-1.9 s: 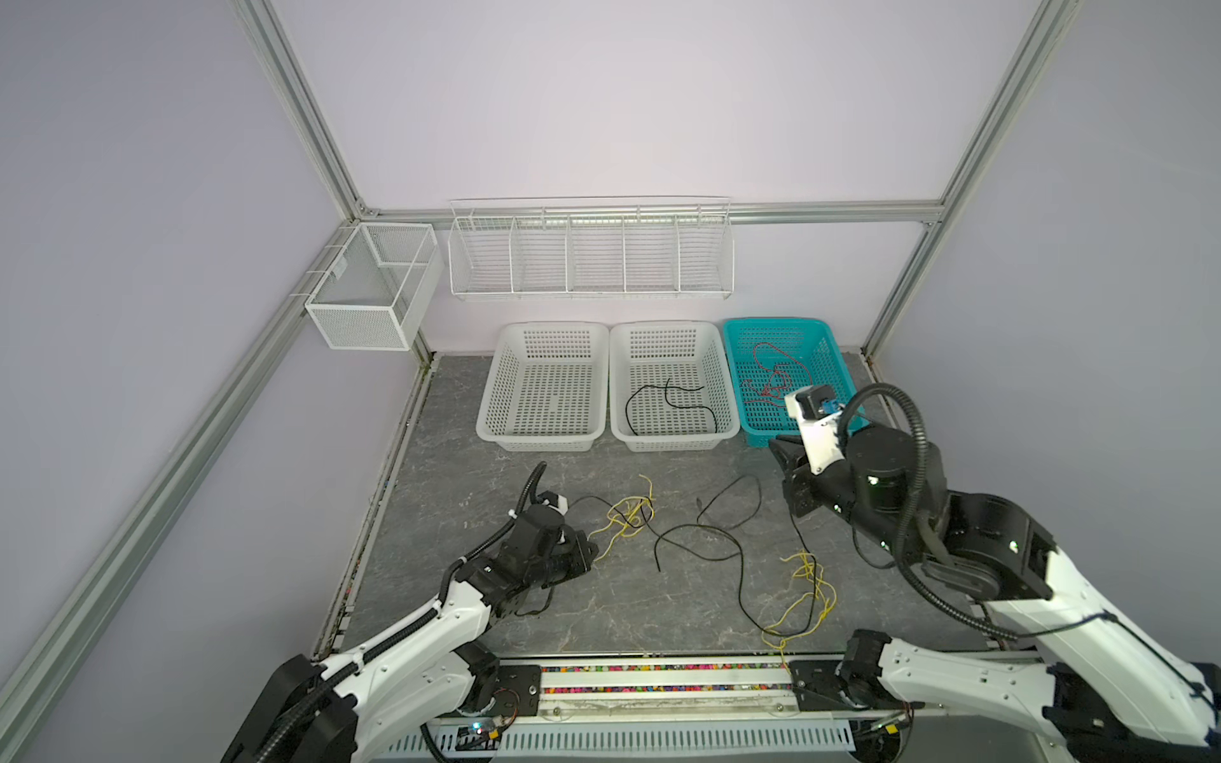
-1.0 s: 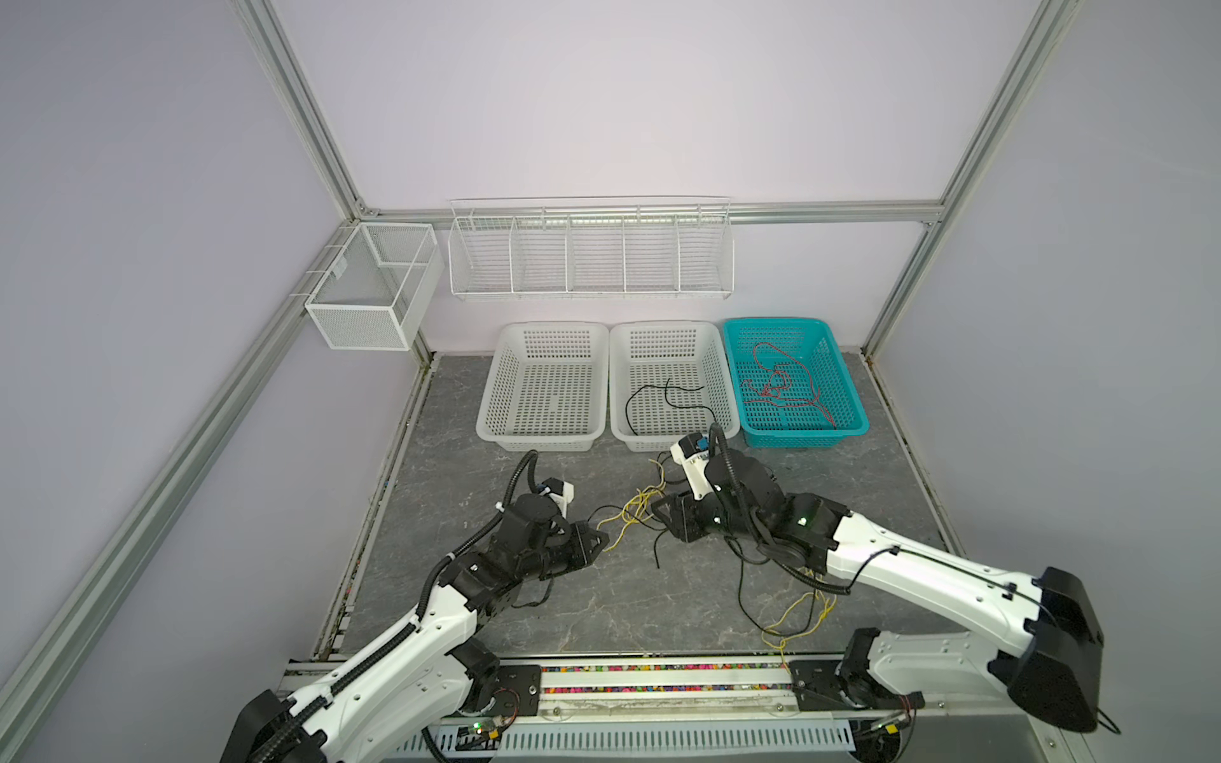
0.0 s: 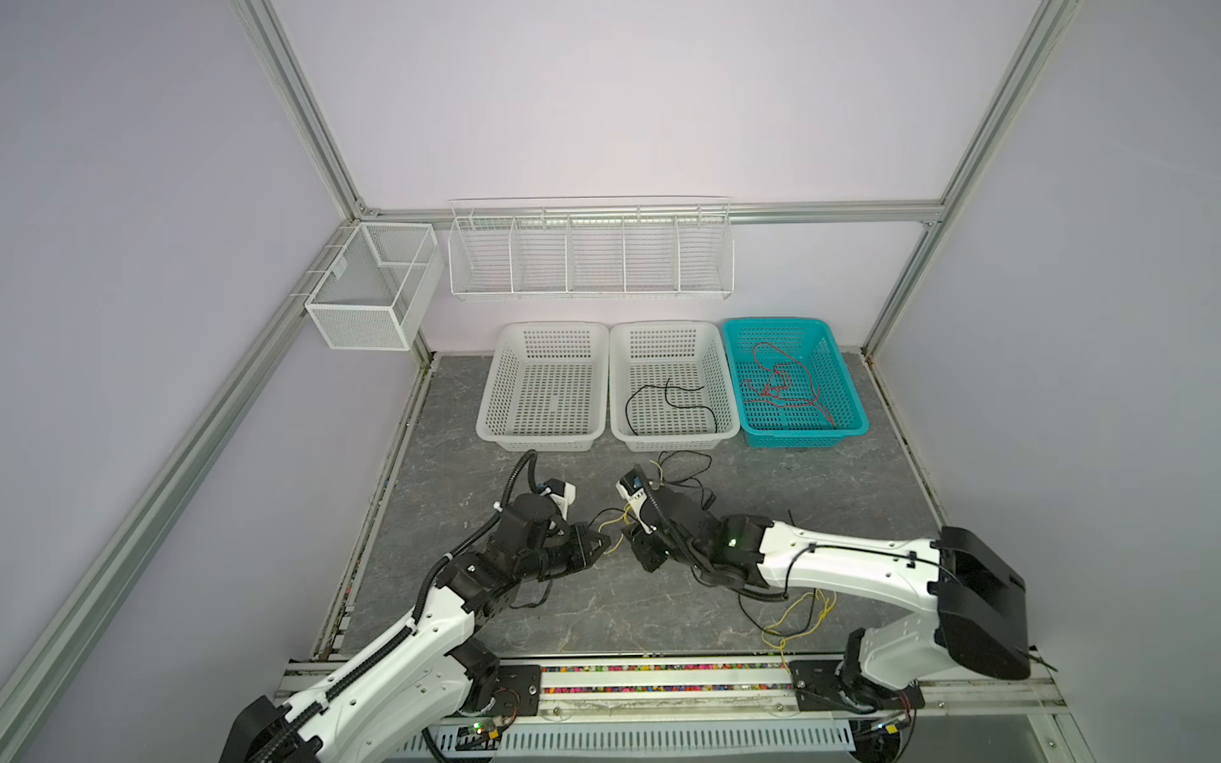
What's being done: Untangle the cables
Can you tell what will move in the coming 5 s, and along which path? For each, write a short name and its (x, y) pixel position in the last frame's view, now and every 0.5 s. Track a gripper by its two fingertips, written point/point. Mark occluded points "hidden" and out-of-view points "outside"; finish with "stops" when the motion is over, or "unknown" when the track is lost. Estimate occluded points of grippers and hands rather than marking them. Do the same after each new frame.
yellow cable: (622, 521) (622, 521) (628, 517) (620, 511) (612, 504) (605, 498) (572, 442) (546, 397) stops
yellow cable: (639, 513) (643, 511) (672, 505) (704, 510) (736, 514) (769, 519) (750, 527) (734, 534) (730, 536) (726, 538) (714, 544)
thin black cable: (674, 494) (674, 492) (700, 492) (722, 498) (745, 504) (767, 509) (757, 517) (749, 523) (747, 524) (745, 524) (736, 534)
robot's left gripper: (607, 542)/(609, 542) (609, 541)/(611, 540) (599, 547)/(601, 546) (586, 545)/(588, 545) (566, 534)/(569, 533) (566, 520)/(568, 519) (532, 422)/(534, 420) (519, 410)/(539, 397) (539, 450)/(569, 430) (615, 525)/(642, 506) (676, 548)/(697, 525)
robot's right gripper: (623, 532)/(638, 519) (634, 519)/(639, 515) (686, 509)/(687, 508) (744, 489)/(746, 489) (812, 494)/(813, 494) (792, 504)/(793, 504) (767, 503)/(768, 502) (769, 497)/(770, 496) (768, 492)/(769, 491) (761, 486)/(762, 485) (738, 498)/(739, 497)

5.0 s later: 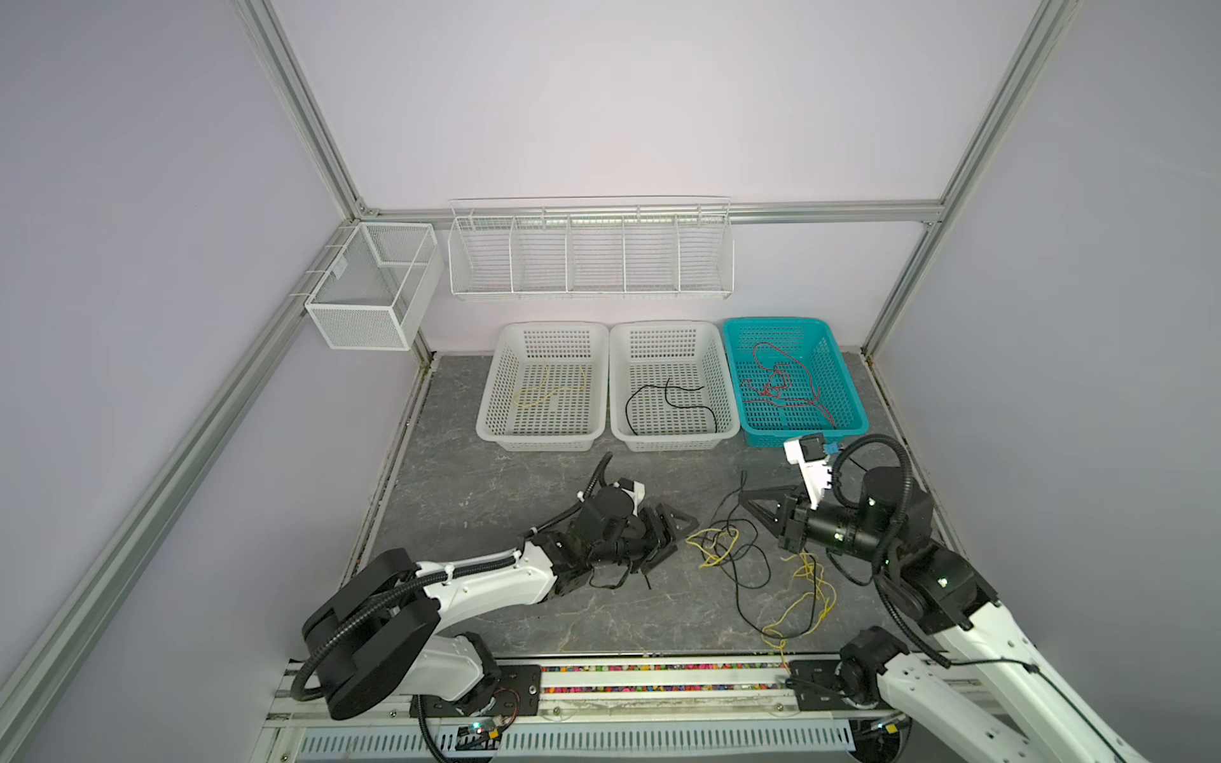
yellow cable: (714, 544) (709, 541) (683, 535) (650, 524) (640, 519) (635, 516) (645, 507) (637, 502) (637, 502) (633, 479) (641, 466)
thin black cable: (736, 534) (732, 533) (707, 534) (656, 519) (646, 521) (639, 517) (658, 507) (659, 510) (640, 503) (643, 494) (656, 493)
robot's left gripper: (676, 548)/(697, 525) (700, 538)/(701, 536) (662, 531)/(663, 529) (634, 523)/(636, 522) (624, 516)/(626, 515) (619, 515)/(621, 513) (604, 512)/(606, 511) (602, 511)/(604, 510) (599, 507)/(602, 506) (593, 491)/(595, 489) (592, 465)/(594, 463)
robot's right gripper: (738, 498)/(739, 497) (728, 501)/(729, 500) (745, 500)/(747, 499) (728, 502)/(747, 496) (666, 535)/(681, 531) (641, 522)/(649, 521) (684, 502)/(685, 502) (699, 509)/(707, 507) (676, 545)/(697, 530) (658, 543)/(679, 523) (672, 522)/(692, 498)

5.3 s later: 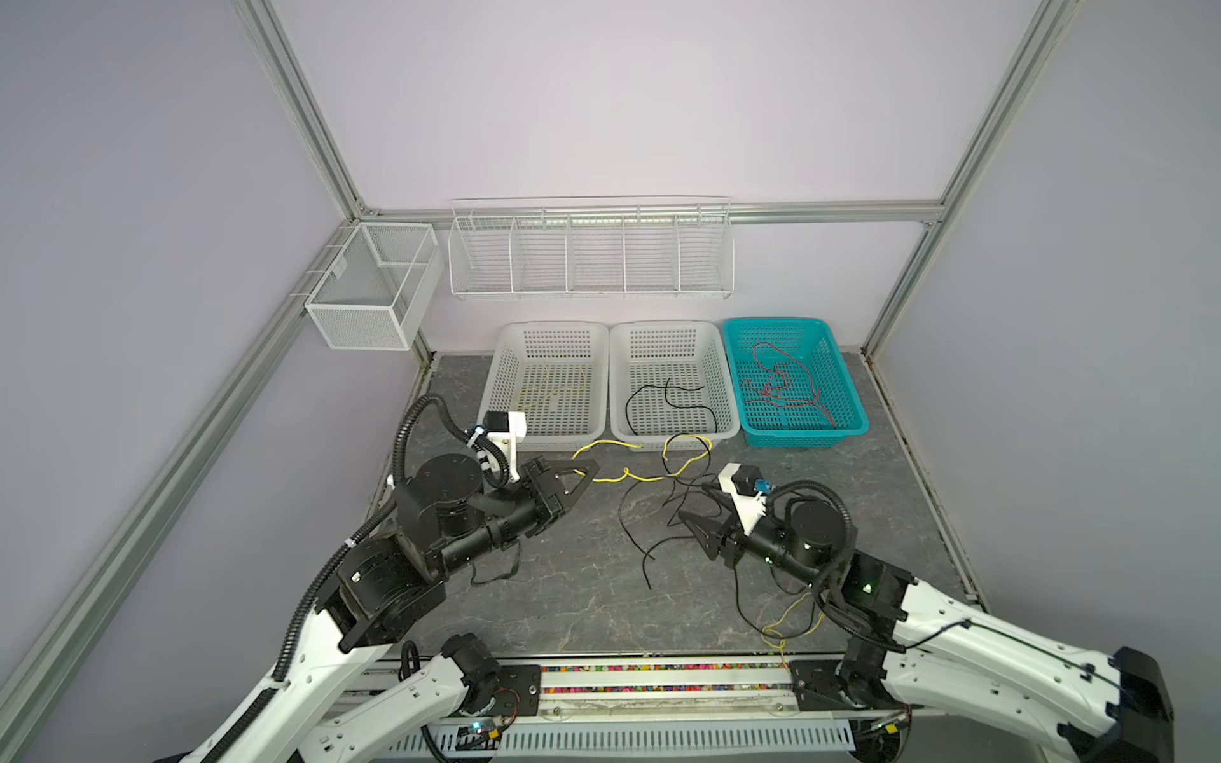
yellow cable: (645, 458) (647, 455) (645, 453) (638, 450) (634, 436) (642, 441) (623, 437) (570, 419) (554, 395) (544, 402) (544, 401)
thin black cable: (664, 492) (662, 490) (655, 492) (646, 492) (663, 483) (661, 483) (663, 487) (699, 500) (807, 520) (799, 499) (789, 492)
robot's left gripper: (596, 467)/(597, 466) (603, 458)/(605, 456) (600, 460)/(602, 458) (594, 460)/(595, 458) (583, 448)/(585, 447) (590, 448)/(592, 447) (580, 447)/(582, 446) (518, 407)/(521, 405) (503, 400)/(506, 398) stops
robot's right gripper: (679, 513)/(701, 487) (688, 520)/(709, 487) (666, 496)/(679, 478) (670, 501)/(688, 478) (685, 499)/(707, 473) (657, 499)/(678, 472) (668, 488)/(669, 486) (764, 493)/(765, 492) (817, 492)/(818, 492) (807, 465)/(808, 465) (794, 459)/(795, 459)

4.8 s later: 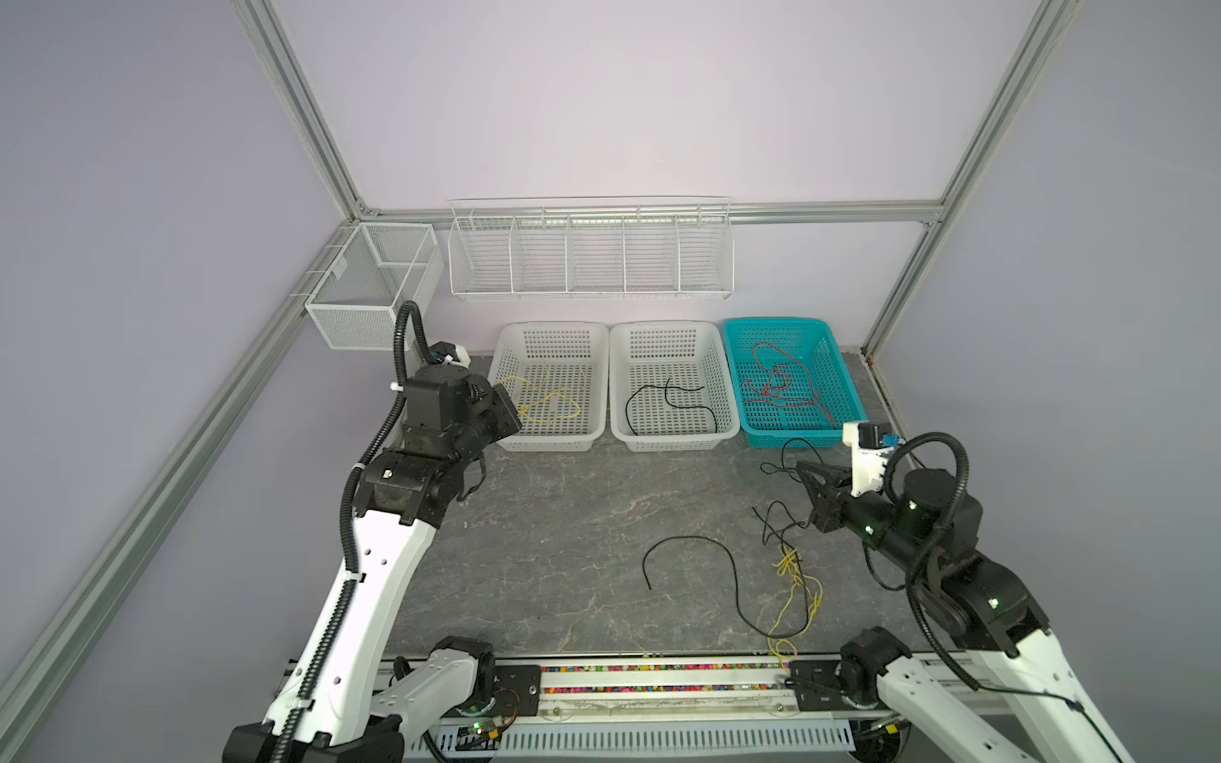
thin black cable: (792, 490) (784, 494) (786, 498) (784, 496) (789, 481) (755, 436) (727, 401) (700, 368) (672, 374) (662, 402) (664, 404)
knotted yellow cable: (796, 599) (792, 599) (792, 599) (792, 599) (787, 599) (765, 592) (759, 589) stops
robot's left gripper: (505, 398)/(508, 397) (515, 396)/(518, 395) (520, 403)/(523, 402) (516, 408)/(538, 397) (504, 403)/(539, 382) (492, 464)/(535, 441) stops
robot's right gripper: (796, 464)/(798, 464) (789, 461)/(790, 461) (797, 464)/(798, 464) (795, 466)/(797, 466) (799, 432)/(800, 431) (761, 377)/(762, 377) (741, 302)/(742, 302) (701, 299)/(702, 299) (662, 303)/(665, 302) (655, 332)/(666, 328) (687, 384)/(715, 371)

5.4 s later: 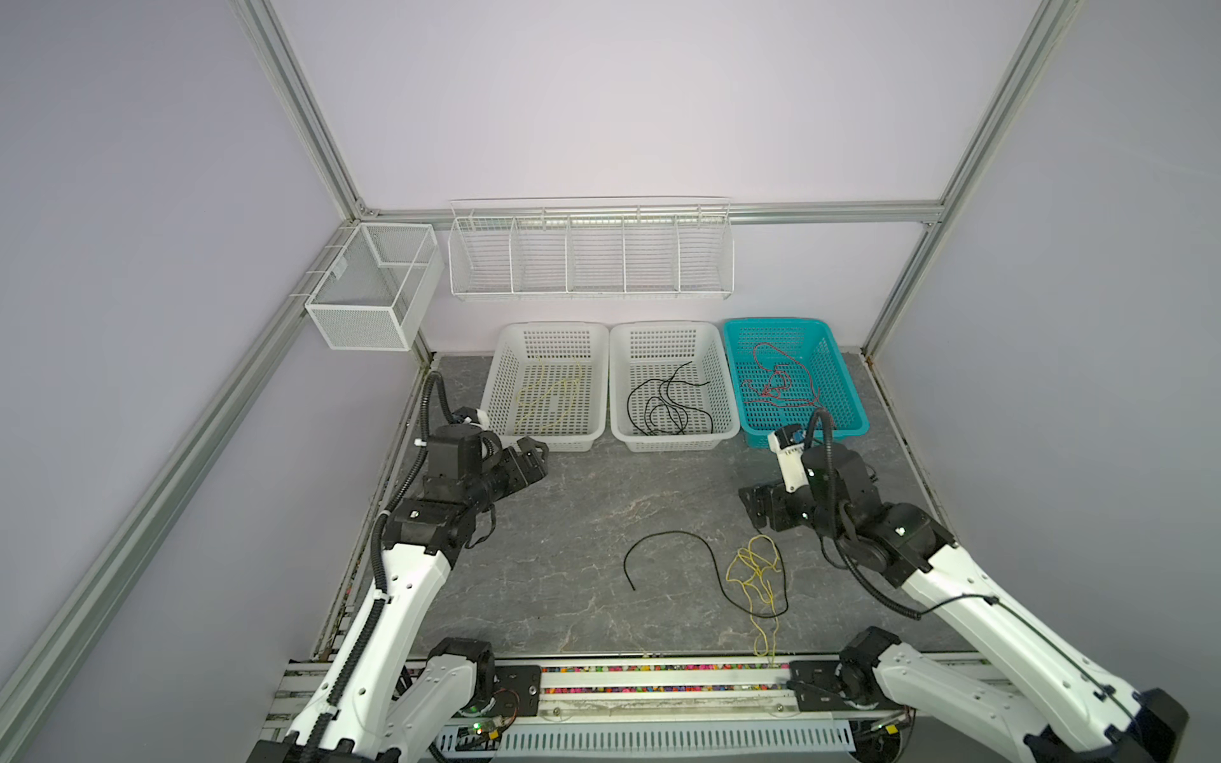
thick black cable: (715, 563) (715, 563) (715, 563) (680, 541) (652, 523) (631, 513) (624, 523) (632, 515) (628, 523) (614, 524) (615, 529)
knotted yellow cable: (756, 586) (754, 591) (754, 586) (700, 533) (651, 495) (630, 471) (612, 462) (609, 458) (622, 464) (633, 472) (657, 485)
robot's left gripper: (503, 469)/(546, 448) (506, 469)/(548, 449) (508, 470)/(550, 450) (511, 471)/(552, 451) (536, 477)/(573, 460) (581, 508)/(599, 494) (603, 515)/(618, 505) (621, 524)/(639, 516) (626, 516)/(634, 515) (619, 515)/(621, 516) (614, 518)/(616, 518)
robot's right gripper: (740, 492)/(783, 480) (750, 545)/(788, 541) (757, 551)/(780, 550) (731, 516)/(733, 516) (659, 458)/(661, 457) (645, 425)/(647, 424) (631, 423)/(633, 421) (625, 420)/(627, 418) (639, 418)/(641, 416) (671, 427)/(673, 425) (727, 453)/(729, 453)

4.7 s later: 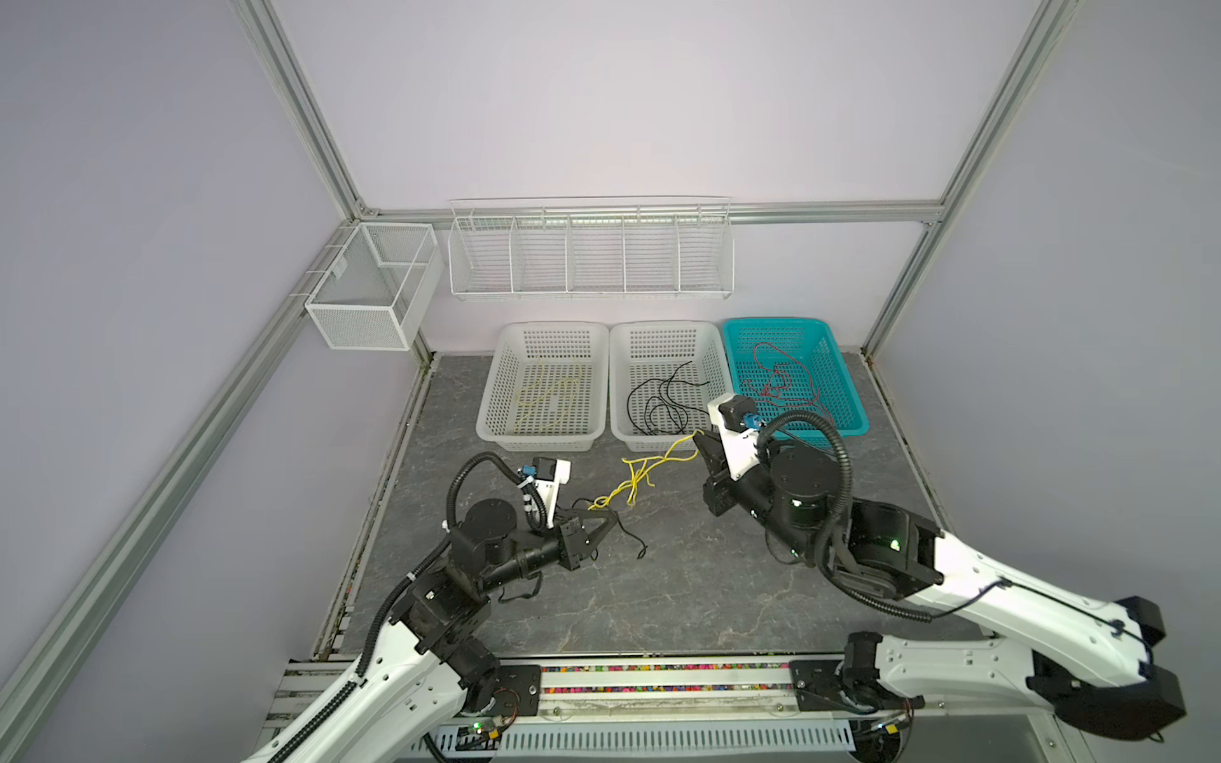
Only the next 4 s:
thick black cable: (609, 525) (620, 532) (618, 536) (629, 533) (641, 529) (639, 526) (618, 530) stops
knotted yellow cable: (637, 475) (670, 492) (653, 488) (653, 494) (653, 499) (653, 494) (646, 488) (642, 483) (638, 480)
robot's left gripper: (614, 515)/(615, 516) (618, 520)/(620, 521) (610, 521)/(612, 521) (611, 521)/(613, 522) (610, 524)/(612, 524) (609, 531)/(611, 531) (580, 533)/(583, 532) (588, 532)/(590, 532) (597, 526)/(599, 526)
robot's right gripper: (696, 433)/(698, 432) (742, 464)/(743, 463) (730, 482)/(758, 466) (647, 505)/(666, 490) (650, 480)/(653, 479) (695, 457)/(697, 456) (796, 438)/(797, 438) (708, 480)/(724, 472) (648, 491)/(675, 479)

